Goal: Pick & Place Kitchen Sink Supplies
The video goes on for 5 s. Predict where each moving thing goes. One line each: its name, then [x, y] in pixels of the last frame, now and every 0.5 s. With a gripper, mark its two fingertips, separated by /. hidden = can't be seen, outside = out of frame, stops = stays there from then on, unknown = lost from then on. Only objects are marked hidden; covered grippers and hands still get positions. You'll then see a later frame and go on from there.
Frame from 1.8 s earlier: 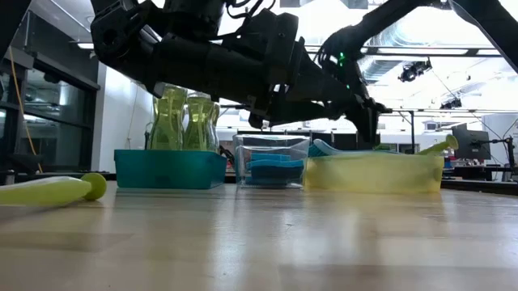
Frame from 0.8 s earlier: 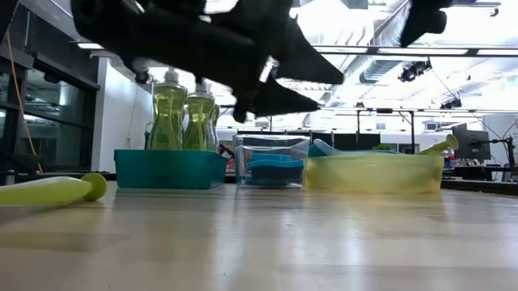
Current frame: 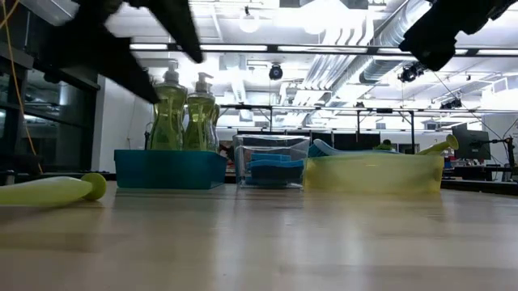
green and white dish brush: [32, 192] [32, 192] [32, 192] [38, 193] [54, 179] [114, 106] [208, 29] [287, 31] [337, 30] [346, 33] [359, 49]
robot's left gripper: [167, 96]/[206, 56] outside/[66, 136] outside outside outside [93, 120]/[103, 111] [273, 7]/outside [335, 16]/[344, 5] [351, 7]/outside [354, 8]/outside [365, 31]/[379, 17]
robot's right gripper: [405, 41]/[400, 50] [418, 37]/[411, 47] [450, 28]/[439, 40] [472, 22]/[459, 35] [479, 34]/[466, 47] [478, 51]/[465, 64] outside/[447, 13] outside/[397, 16] outside outside outside

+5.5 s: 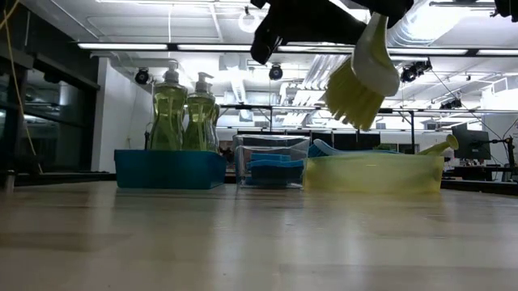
green and white dish brush: [367, 61] [381, 73] [400, 78] [393, 84] [373, 100] [358, 117] [367, 129] [373, 132] [376, 136] [381, 150] [380, 151]
blue and white dish brush: [358, 152] [358, 152] [358, 152] [358, 152] [358, 152] [358, 152] [360, 152] [364, 152] [365, 153] stops
green dish brush: [398, 161] [398, 161] [398, 161] [398, 161] [398, 161] [398, 161] [401, 161] [407, 162] stops
robot's left gripper: [377, 30]/[400, 4] [360, 39]/[400, 2] [269, 34]/[287, 35] [224, 98]/[236, 104] [272, 74]/[290, 61] [248, 80]/[257, 66] [209, 85]/[210, 67] [206, 90]/[207, 73] [206, 90]/[207, 73] [206, 95]/[207, 77] [206, 96]/[207, 78]
robot's right gripper: outside outside outside/[363, 2] [346, 35]/[347, 38] [315, 90]/[316, 92] [314, 107]/[315, 109] [324, 129]/[325, 130] [331, 131]/[332, 132] [332, 141]/[334, 142] [336, 154]/[340, 156] [331, 135]/[336, 136]

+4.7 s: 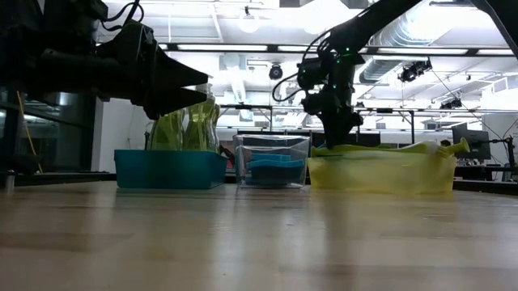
green and white dish brush: [380, 151] [380, 150] [380, 150] [380, 151] [379, 158] [376, 167] stops
robot's left gripper: [206, 95]/[207, 77] [206, 96]/[207, 78] [206, 96]/[207, 76] [206, 98]/[207, 76] [206, 98]/[207, 76] [206, 88]/[207, 62] [191, 36]/[187, 4] [151, 49]/[148, 24] [141, 67]/[129, 40] [147, 61]/[140, 49] [158, 78]/[153, 72]
robot's right gripper: [331, 149]/[336, 151] [336, 117]/[341, 119] [382, 134]/[382, 135] [393, 157]/[393, 157] [383, 155]/[383, 155] [372, 127]/[372, 127] [395, 47]/[395, 47] [395, 69]/[395, 69] [404, 38]/[404, 38] [411, 33]/[411, 33] [397, 85]/[397, 85]

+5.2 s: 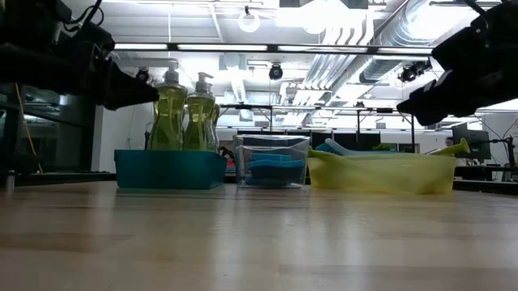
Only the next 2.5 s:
robot's left gripper: [157, 101]/[155, 96] [159, 83]/[158, 79] [157, 72]/[155, 65] [155, 92]/[153, 86] [150, 112]/[148, 108] [147, 120]/[145, 117]
robot's right gripper: [397, 109]/[397, 109] [401, 73]/[401, 74] stops

